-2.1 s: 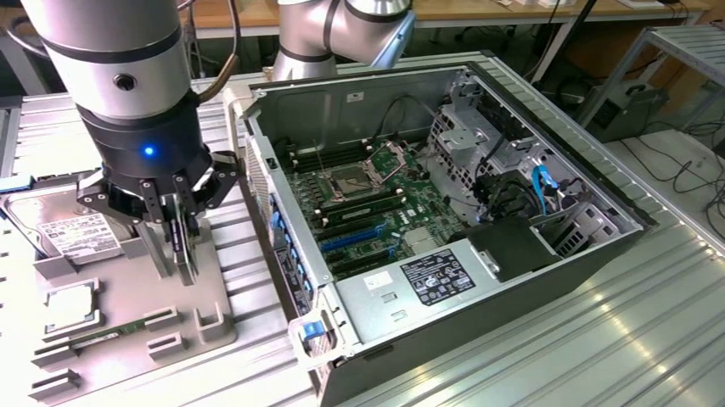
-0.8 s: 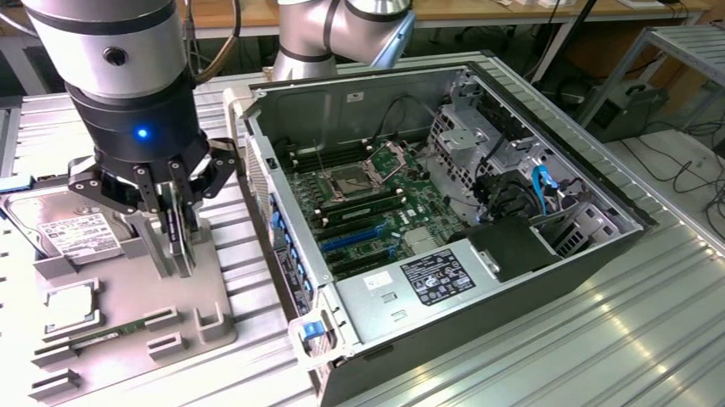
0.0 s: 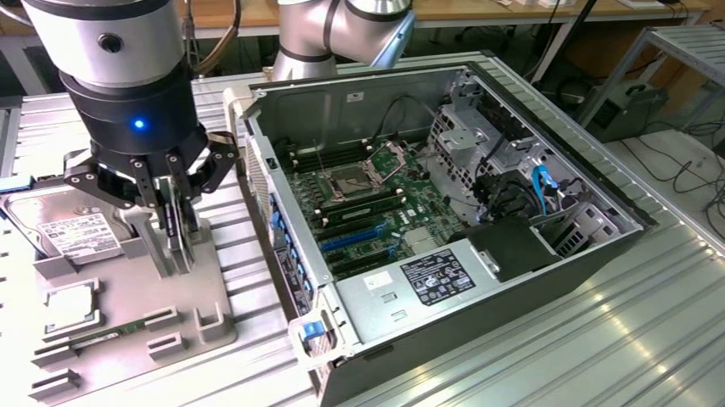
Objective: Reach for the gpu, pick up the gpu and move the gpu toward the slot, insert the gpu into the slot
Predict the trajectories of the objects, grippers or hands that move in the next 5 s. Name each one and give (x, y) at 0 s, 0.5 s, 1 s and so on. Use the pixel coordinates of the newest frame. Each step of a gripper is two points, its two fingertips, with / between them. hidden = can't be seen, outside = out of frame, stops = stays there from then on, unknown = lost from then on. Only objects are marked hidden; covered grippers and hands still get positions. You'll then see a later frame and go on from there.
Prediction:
graphics card with black fan: (177, 216) (175, 211) (173, 206) (172, 202) (170, 198) (169, 193) (167, 188) (164, 182) (163, 176) (160, 166) (157, 156)
gripper: (188, 218)/(169, 222) (187, 213)/(167, 217) (185, 209)/(165, 213) (184, 205)/(164, 209) (183, 201)/(162, 205) (181, 197)/(161, 201) (180, 192)/(159, 196) (178, 186)/(156, 191) (176, 181)/(154, 185) (173, 171)/(150, 175) (170, 163)/(147, 167)

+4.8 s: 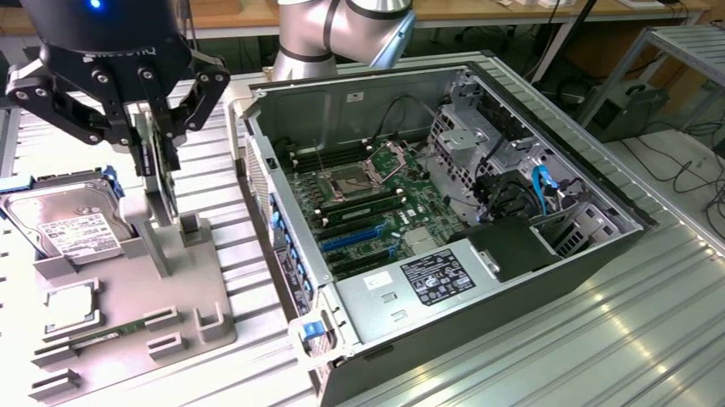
graphics card with black fan: (159, 159) (155, 151) (151, 143) (148, 136) (148, 134) (150, 133) (156, 132) (161, 131) (167, 130) (173, 128) (179, 126)
gripper: (171, 166)/(148, 170) (168, 157)/(144, 161) (166, 149)/(141, 153) (163, 142)/(139, 145) (162, 139)/(137, 142) (162, 138)/(138, 142) (165, 138)/(140, 142) (171, 137)/(147, 141) (180, 136)/(156, 139) (186, 135)/(163, 138) (191, 134)/(167, 137)

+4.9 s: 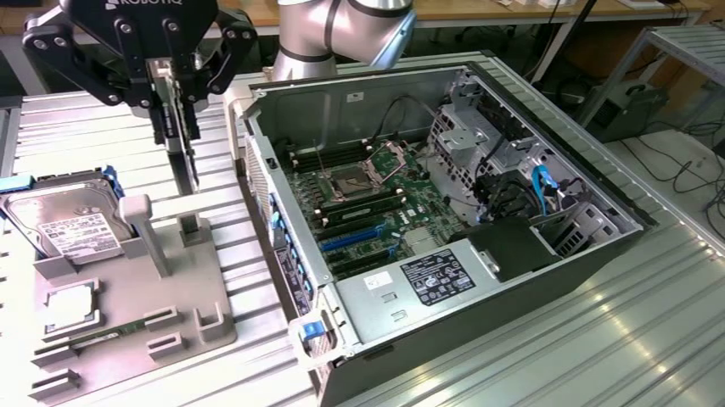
graphics card with black fan: (178, 127) (182, 126) (189, 125) (207, 123) (227, 120) (250, 116) (259, 115) (264, 114) (267, 114) (270, 113) (278, 112)
gripper: (190, 134)/(167, 137) (194, 134)/(170, 137) (197, 133)/(174, 136) (202, 132)/(179, 135) (235, 128)/(213, 131) (256, 125)/(236, 128) (267, 123)/(247, 126) (269, 123)/(249, 126) (271, 123)/(251, 126) (274, 122)/(254, 125) (280, 121)/(261, 124)

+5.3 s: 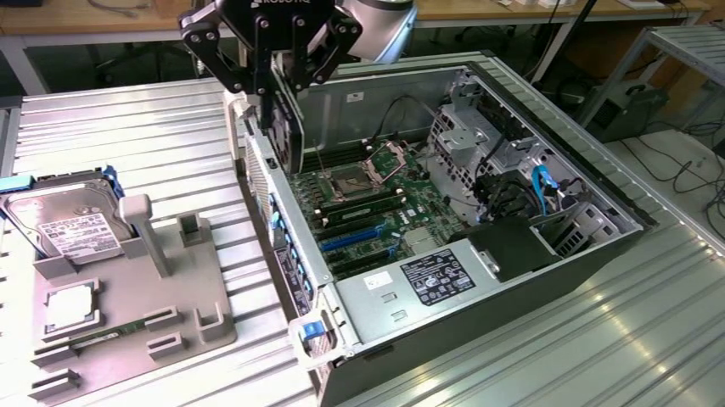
graphics card with black fan: (283, 112) (288, 112) (292, 111) (296, 111) (297, 111) (299, 111) (301, 111) (303, 110) (306, 110) stops
gripper: (285, 120)/(266, 123) (290, 120)/(271, 123) (294, 119)/(275, 122) (297, 119)/(277, 122) (298, 119)/(279, 122) (300, 119)/(281, 122) (302, 119)/(283, 121) (304, 118)/(286, 121) (306, 118)/(288, 121) stops

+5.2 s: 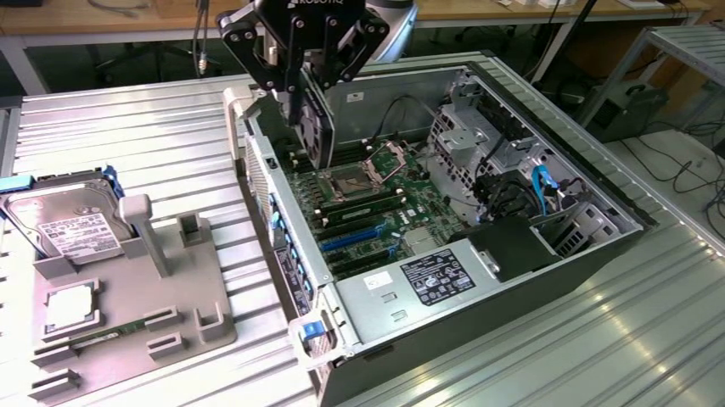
graphics card with black fan: (312, 110) (314, 110) (317, 109) (321, 109) (324, 108) (327, 107) (332, 107) (335, 107) stops
gripper: (311, 117)/(293, 120) (313, 117)/(295, 120) (316, 117)/(298, 119) (319, 116)/(301, 119) (323, 116)/(305, 118) (326, 115)/(308, 118) (331, 114)/(313, 117) (332, 114)/(314, 117) stops

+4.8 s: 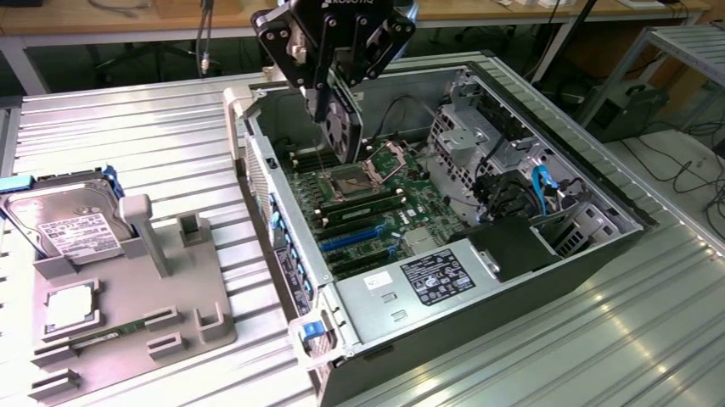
graphics card with black fan: (339, 106) (343, 106) (348, 106) (356, 106) (363, 105) (372, 104) (378, 103) (383, 103) (389, 103) (395, 102) (403, 102)
gripper: (336, 114)/(318, 116) (340, 113)/(322, 116) (343, 113)/(326, 115) (348, 112)/(331, 115) (359, 112)/(342, 114) (369, 111)/(353, 113) (374, 110)/(358, 113) (379, 110)/(364, 113) (384, 110)/(369, 112) (391, 110)/(375, 112) (396, 109)/(381, 112)

